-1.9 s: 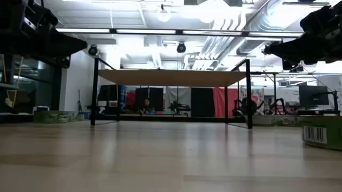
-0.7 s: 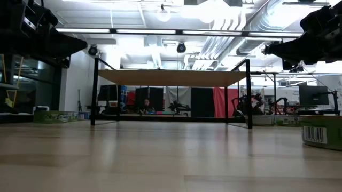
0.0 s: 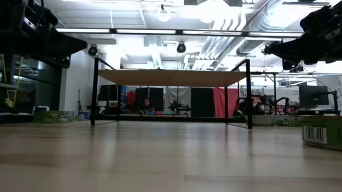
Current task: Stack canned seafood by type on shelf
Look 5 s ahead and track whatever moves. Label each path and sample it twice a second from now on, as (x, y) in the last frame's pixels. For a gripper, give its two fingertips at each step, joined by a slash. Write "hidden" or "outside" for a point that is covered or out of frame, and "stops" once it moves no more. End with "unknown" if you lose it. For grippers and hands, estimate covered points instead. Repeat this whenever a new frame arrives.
robot's right gripper: (268, 51)/(268, 51) (268, 51)/(268, 51) (268, 51)/(268, 51) (268, 51)/(268, 51) (268, 51)/(268, 51) (268, 51)/(268, 51) (268, 51)/(268, 51) (268, 51)/(268, 51) (267, 51)/(267, 51) outside outside

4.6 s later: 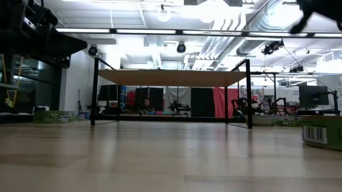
green tuna can: (332, 133) (332, 133) (332, 133) (332, 133) (332, 133) (332, 133) (250, 131) (172, 127) (162, 126) (156, 122) (142, 113)
robot's left gripper: (85, 36)/(85, 36) (85, 37)/(85, 36) (85, 37)/(85, 37) (85, 18)/(85, 18) outside outside outside (104, 60)/(104, 60) (124, 95)/(124, 95) (135, 105)/(135, 105) (123, 116)/(123, 116)
robot's right gripper: outside outside outside outside (339, 108)/(339, 108) outside (261, 126)/(261, 126) (164, 98)/(164, 98) (212, 127)/(212, 127) (191, 132)/(191, 132) (166, 87)/(166, 87)

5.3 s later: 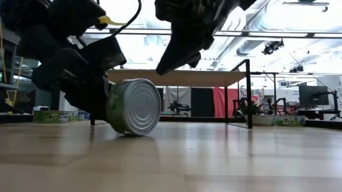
green tuna can: (134, 107) (136, 107) (137, 108) (148, 108) (151, 106) (178, 83) (205, 60) (209, 61) (207, 69) (207, 72) (207, 72)
robot's left gripper: (122, 115)/(122, 115) (82, 121)/(82, 121) (58, 47)/(58, 47) (55, 35)/(55, 34) (95, 23)/(95, 23) outside outside stops
robot's right gripper: (158, 73)/(158, 73) (159, 54)/(159, 54) (141, 56)/(136, 59) (163, 87)/(146, 87) (158, 95)/(151, 95) (202, 16)/(200, 19) (213, 47)/(213, 43) (212, 66)/(212, 61) (216, 69)/(215, 62) (184, 42)/(187, 43) (186, 68)/(186, 68)

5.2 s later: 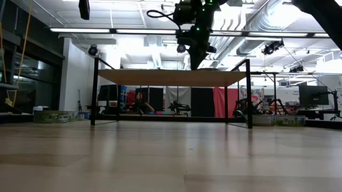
green tuna can: (207, 72) (217, 72) stops
green tuna can: (51, 117) (51, 117) (51, 117) (51, 117) (51, 117) (51, 117) (51, 117) (51, 117) (51, 117) (53, 120) (57, 122)
robot's left gripper: outside outside outside outside (35, 61)/(35, 61) (39, 83)/(39, 83) (51, 89)/(51, 89) (48, 100)/(48, 100) (45, 106)/(45, 106) (41, 107)/(41, 107) (62, 100)/(62, 100)
robot's right gripper: (193, 71)/(193, 71) (201, 66)/(201, 66) (195, 20)/(195, 20) (260, 36)/(260, 36) (274, 42)/(274, 42) (272, 10)/(272, 10) outside outside stops

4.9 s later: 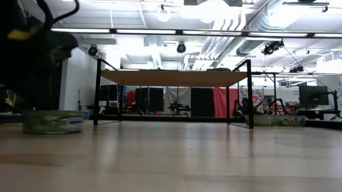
green tuna can: (54, 122) (73, 123) (73, 123) (73, 123) (113, 125) (154, 126) (159, 126) (159, 126) (142, 122) (120, 112) (108, 106)
robot's left gripper: (48, 102)/(48, 102) (161, 71)/(161, 71) (57, 77)/(57, 77) (54, 100)/(54, 100) (68, 114)/(68, 114) (155, 68)/(155, 68) (126, 94)/(126, 94) (142, 92)/(142, 92) (125, 107)/(125, 107) (120, 112)/(120, 112) (101, 117)/(101, 117)
robot's right gripper: outside outside outside outside outside outside (240, 66)/(240, 66) (195, 121)/(195, 121) (176, 119)/(176, 119) (136, 87)/(136, 87) (132, 71)/(132, 71)

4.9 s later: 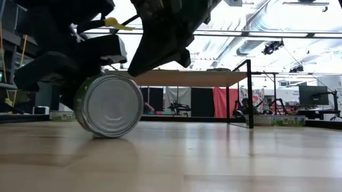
green tuna can: (109, 106) (107, 106) (114, 107) (121, 107) (124, 79) (173, 47) (219, 44) (218, 57) (219, 60) (218, 62) (218, 64)
robot's left gripper: (108, 120)/(108, 120) (87, 81)/(87, 81) outside outside outside outside outside outside stops
robot's right gripper: (130, 75)/(130, 75) (123, 39)/(123, 39) (133, 39)/(126, 54) (132, 86)/(118, 85) (125, 82)/(121, 82) (185, 21)/(184, 23) (225, 36)/(227, 33) (217, 55)/(216, 50) (217, 59)/(216, 53) (218, 64)/(217, 57) (218, 63)/(218, 54)

